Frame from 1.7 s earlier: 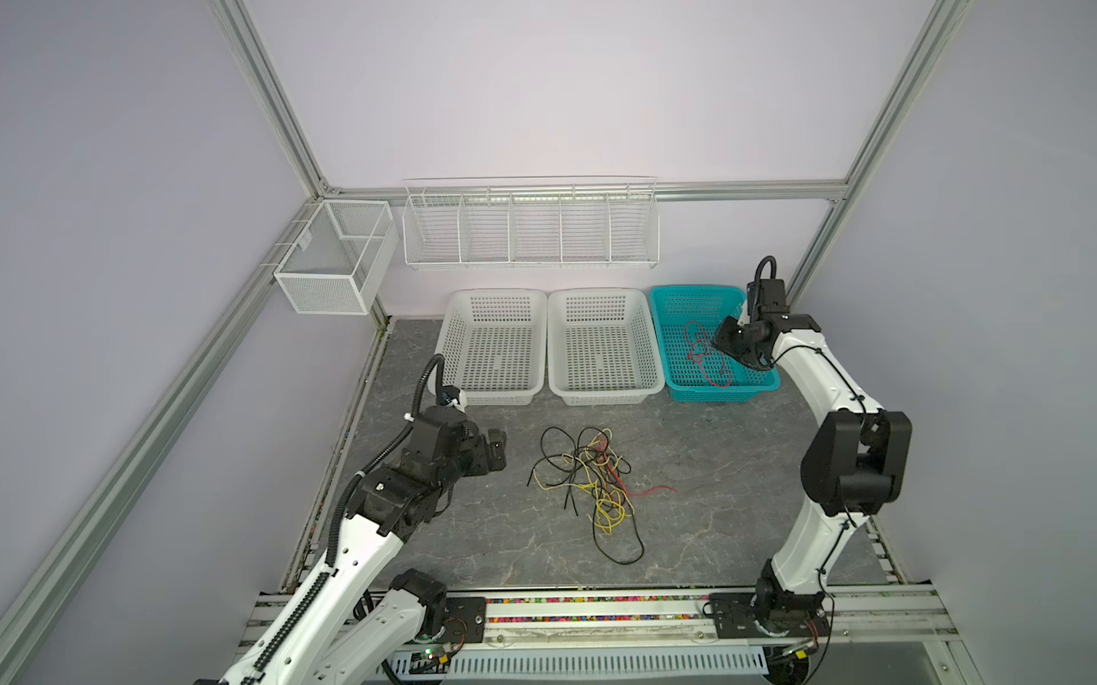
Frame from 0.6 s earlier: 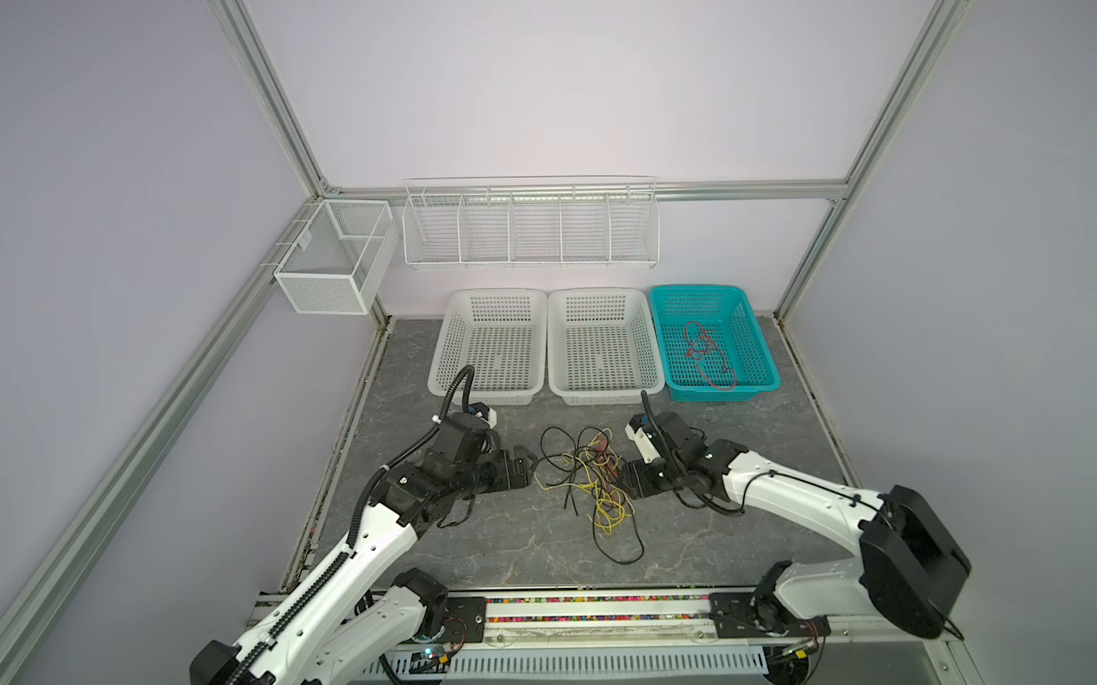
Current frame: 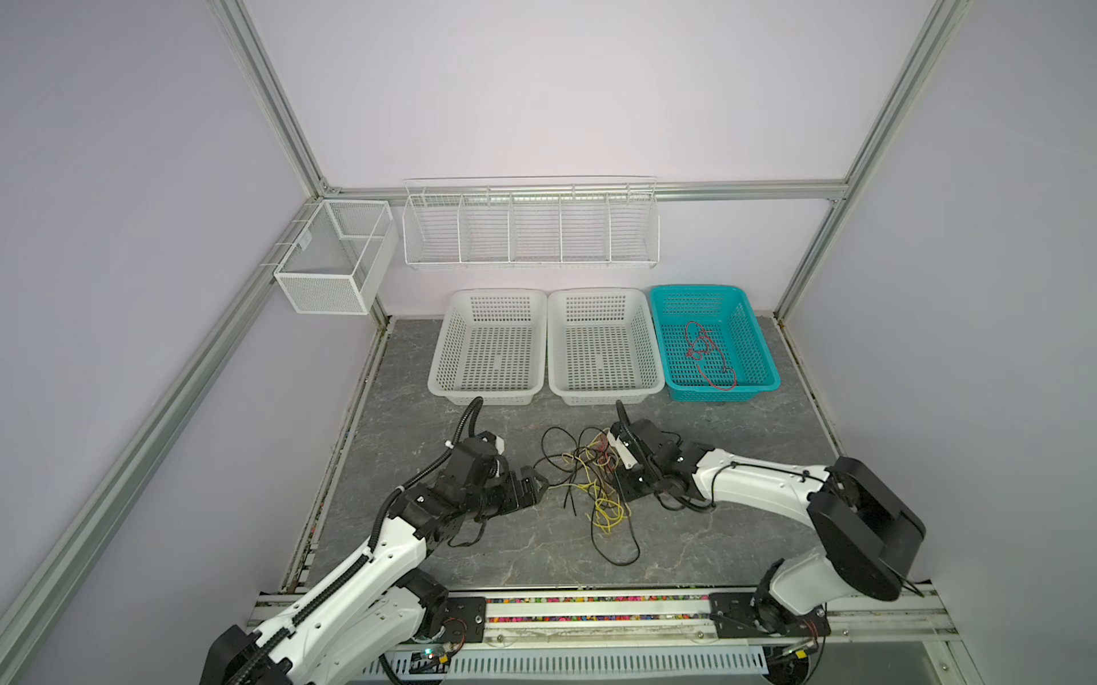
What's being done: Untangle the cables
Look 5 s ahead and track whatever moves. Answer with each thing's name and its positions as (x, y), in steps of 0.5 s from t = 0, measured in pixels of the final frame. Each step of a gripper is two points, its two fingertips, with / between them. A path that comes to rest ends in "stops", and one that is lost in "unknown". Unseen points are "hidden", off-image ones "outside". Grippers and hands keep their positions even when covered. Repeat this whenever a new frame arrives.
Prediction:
red cable: (617, 468) (601, 457) (604, 452) (620, 452) (640, 457) (661, 488) (619, 527) (619, 527) (623, 510) (651, 478) (675, 449)
short black cable: (578, 466) (575, 467) (580, 467) (590, 466) (600, 468) (600, 478) (581, 481) (581, 481) (580, 483) (585, 474) (591, 465)
long black cable: (596, 498) (581, 502) (576, 502) (580, 499) (583, 495) (579, 490) (562, 498) (562, 498) (561, 500) (571, 504) (582, 509)
yellow cable: (603, 495) (590, 484) (593, 477) (607, 474) (626, 472) (645, 481) (614, 495) (611, 498) (612, 493) (636, 478) (657, 466)
yellow cable: (584, 473) (571, 491) (568, 497) (571, 495) (566, 489) (531, 473) (525, 474) (528, 474) (525, 480) stops
robot's left gripper: (509, 498)/(547, 484) (548, 500)/(582, 487) (568, 499)/(591, 491) (575, 506)/(583, 503) (575, 500)/(577, 500) (531, 491)/(533, 490) (528, 490)/(531, 490) (531, 489)/(534, 489) (529, 494)/(532, 493) stops
robot's right gripper: (613, 485)/(617, 484) (591, 475)/(592, 474) (586, 483)/(587, 483) (588, 481)/(589, 480) (640, 474)/(641, 473) (663, 487)/(668, 486) (637, 489)/(653, 485) (605, 481)/(617, 481) (615, 465)/(616, 465) (662, 429)/(663, 428) (712, 425)/(713, 424)

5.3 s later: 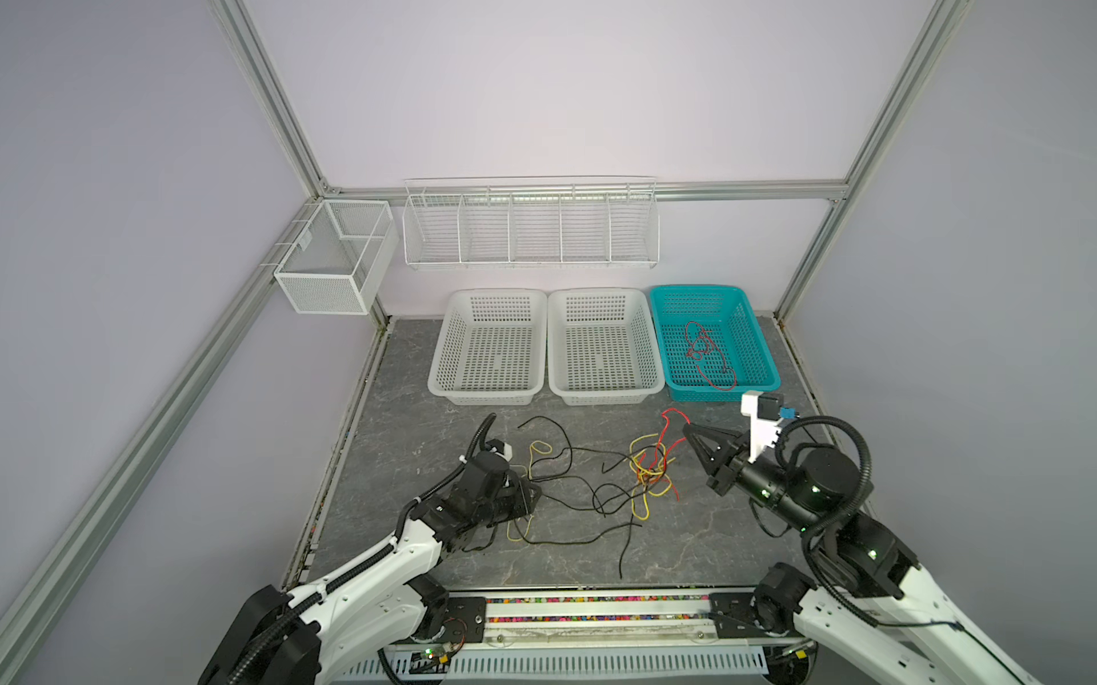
red cable: (663, 444) (636, 454) (612, 456) (612, 454) (610, 456) (604, 460) (614, 461) (636, 460) (636, 462) (627, 464) (626, 464)
yellow cable: (648, 471) (629, 488) (614, 502) (612, 498) (610, 493) (608, 498) (608, 498) (609, 493) (603, 491) (597, 494) (594, 495)
yellow cable: (528, 486) (548, 505) stops
robot's left gripper: (528, 496)/(540, 492) (543, 470)/(569, 464) (587, 473)/(605, 474) (590, 484)/(602, 486) (586, 486)/(594, 487) (582, 484)/(590, 485) (584, 486)/(586, 486) (578, 486)/(579, 486) (570, 493)/(571, 493) (565, 495)/(567, 495) (561, 490)/(563, 490)
robot's right gripper: (684, 427)/(685, 426) (648, 432)/(648, 431) (623, 442)/(624, 441) (624, 438)/(625, 437) (620, 442)/(621, 442) (613, 449)/(613, 448) (616, 449)/(617, 448) (679, 450)/(680, 450) (661, 449)/(674, 441) (628, 450)/(652, 442) (651, 447)/(679, 443)

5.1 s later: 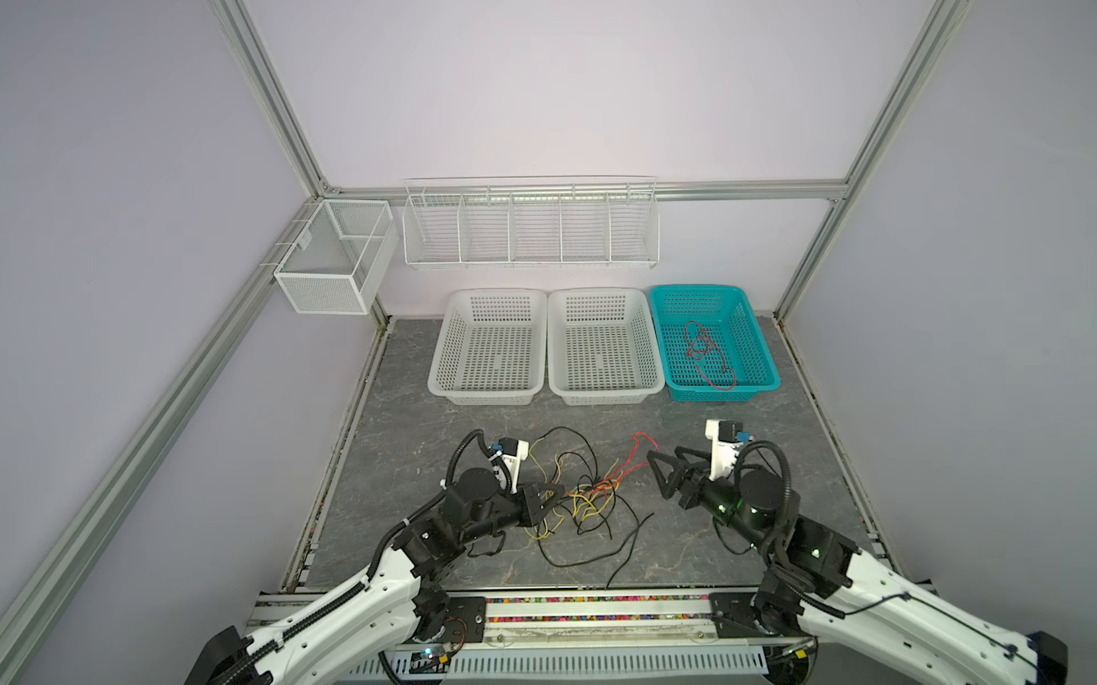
red cable: (626, 464) (624, 464) (643, 438) (656, 440) (650, 430) (640, 436) (642, 434) (675, 423) (723, 392) (723, 351) (707, 339)
long black cable: (591, 526) (591, 526) (595, 524) (602, 524) (602, 524) (602, 524) (602, 524) (595, 517) (585, 503) stops
yellow cable: (593, 495) (593, 495) (609, 481) (614, 471) (614, 471) (610, 474) (609, 473) (597, 472) (579, 472) stops
robot's left gripper: (561, 490)/(563, 490) (563, 488)/(565, 488) (558, 489)/(575, 488) (572, 485)/(589, 485) (585, 493)/(600, 494) (592, 490)/(606, 489) (599, 493)/(605, 493) (588, 495)/(589, 495) (563, 501)/(565, 501) stops
robot's right gripper: (648, 454)/(674, 450) (601, 466)/(619, 459) (620, 433)/(622, 432) (637, 431)/(638, 431) (631, 428)/(632, 427) (621, 435)/(622, 435) (616, 432)/(617, 432) (667, 407)/(668, 407) (721, 390)/(723, 389) (720, 328)/(722, 328) (708, 299)/(712, 299)

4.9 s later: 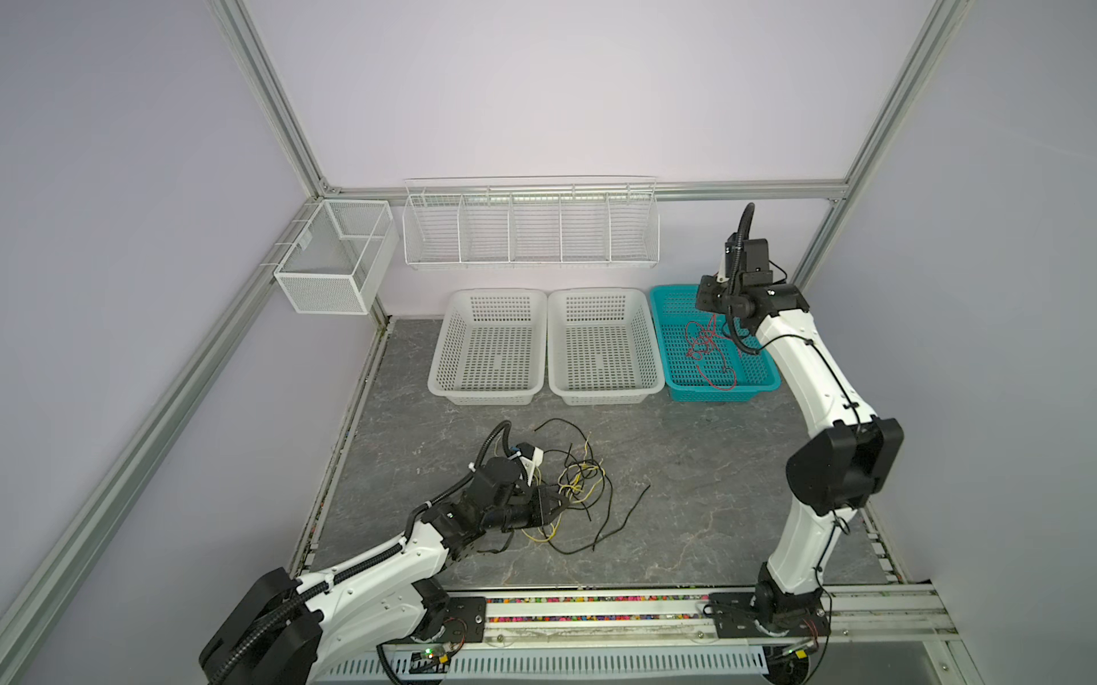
yellow cable: (579, 478) (581, 478) (587, 479) (588, 479) (588, 481) (588, 483) (588, 486) (592, 486) (594, 487) (603, 474) (605, 459)
robot's left gripper: (566, 504)/(568, 503) (568, 505)/(570, 504) (573, 503)/(575, 503) (574, 504)/(575, 504) (573, 506)/(575, 506) (573, 506)/(575, 506) (573, 509)/(575, 509) (577, 508)/(579, 508) (578, 508)/(581, 508) (590, 494)/(592, 494) (592, 482)/(594, 482)
robot's right gripper: (709, 292)/(712, 293) (700, 316)/(725, 319) (692, 364)/(718, 366) (689, 376)/(709, 376) (697, 368)/(720, 368) (706, 380)/(719, 379) (708, 367)/(726, 367) (724, 373)/(741, 373) (721, 362)/(729, 362) (669, 368)/(692, 368) (618, 468)/(635, 462)

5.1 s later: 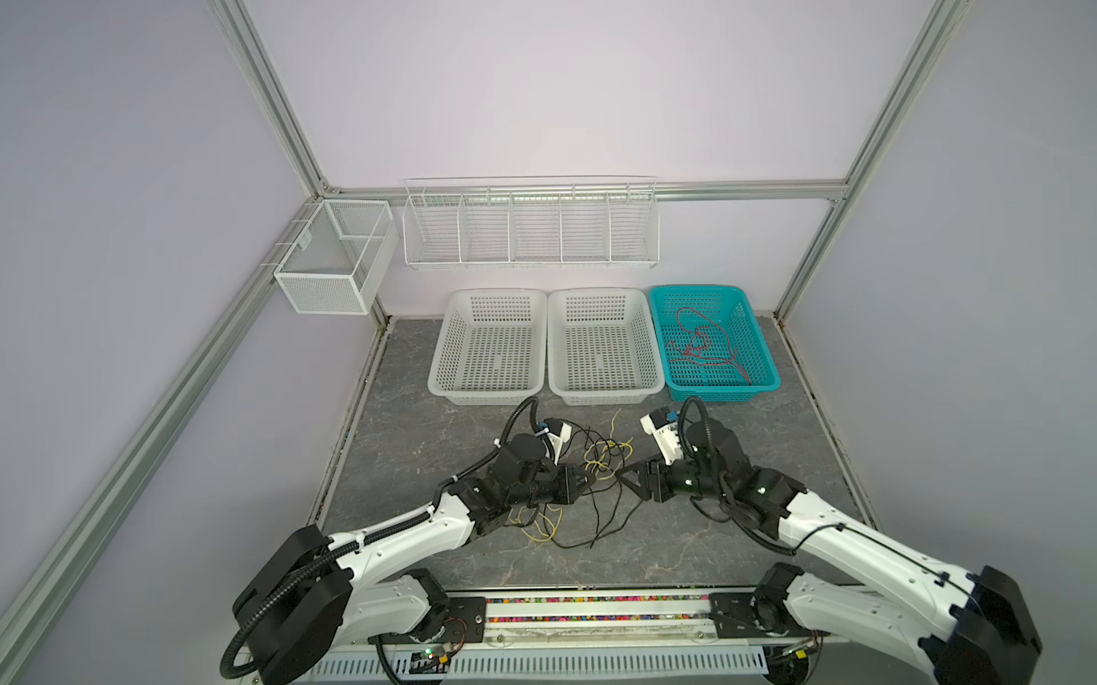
short black cable: (596, 466) (596, 466) (620, 466) (649, 374) (664, 302) (627, 307) (612, 302) (601, 333) (596, 361) stops
yellow cable: (605, 456) (600, 454) (593, 461) (588, 468) (584, 473) (581, 470) (577, 477) (576, 478) (576, 478) (577, 476) (578, 465)
robot's left gripper: (592, 479)/(594, 480) (594, 475)/(596, 475) (580, 485)/(582, 485) (573, 494)/(575, 494) (569, 498)/(571, 498) (564, 497)/(566, 497) (560, 503)/(562, 503) (558, 503)/(561, 503) (559, 502)/(561, 502) (560, 501)/(562, 501) (566, 492)/(568, 491)
robot's right gripper: (616, 474)/(632, 468) (606, 479)/(613, 476) (642, 450)/(644, 450) (710, 360)/(711, 359) (699, 278)/(701, 277) (655, 264)/(657, 263) (632, 251)/(634, 251) (624, 306)/(625, 305) (615, 344)/(622, 344) (626, 349)/(649, 347) (600, 465)/(618, 458)

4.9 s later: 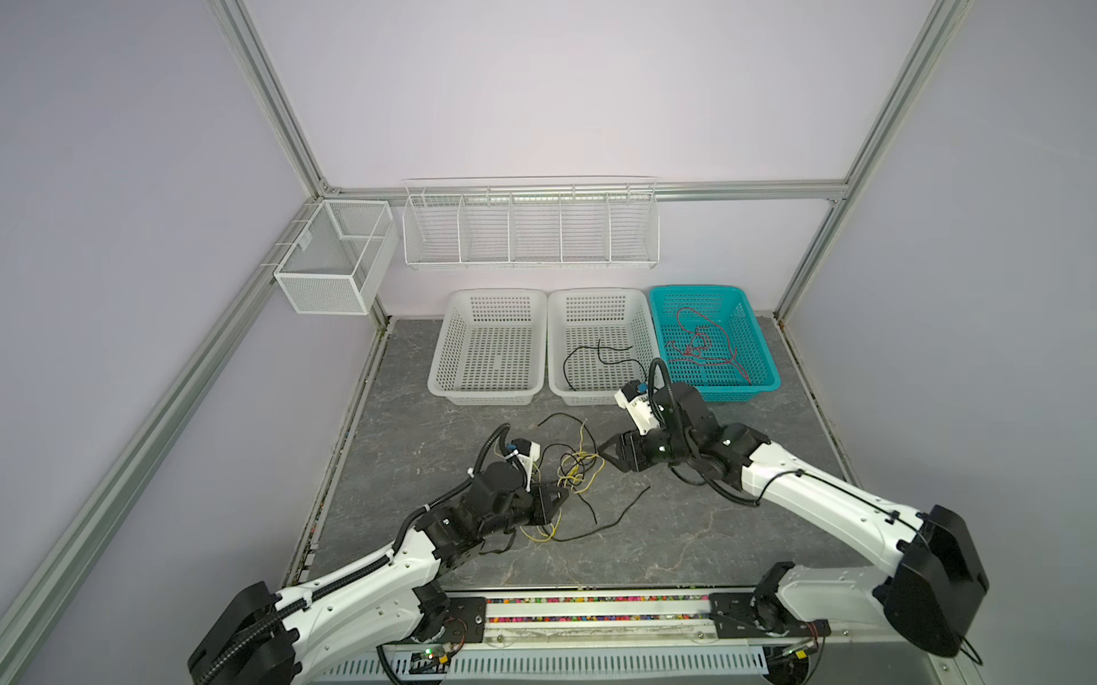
long black cable: (579, 485) (578, 484) (578, 483) (578, 482) (585, 481) (603, 479) (628, 456) (651, 448) (674, 447) (667, 461) (660, 474)
yellow cable: (579, 468) (575, 454) (573, 443) (575, 436) (574, 433) (571, 435) (563, 439) (554, 449) (545, 462) (551, 463) (557, 464)
yellow cable: (542, 519) (541, 520) (541, 521) (544, 523) (557, 525) (588, 529) (639, 491) (683, 500) (722, 534) stops
robot's left gripper: (565, 494)/(567, 494) (567, 486)/(569, 486) (566, 467)/(567, 467) (572, 464)/(573, 463) (571, 464)/(572, 463) (561, 468)/(563, 467) (549, 466)/(551, 465) (534, 478)/(535, 477) (526, 491)/(528, 490) stops
robot's right gripper: (599, 451)/(617, 444) (587, 474)/(604, 465) (602, 492)/(617, 478) (572, 492)/(587, 475) (566, 470)/(570, 466) (619, 463)/(620, 462) (684, 442)/(686, 441) (747, 416)/(749, 416) (776, 405)/(778, 404) (760, 348)/(762, 347) (815, 286)/(817, 285)

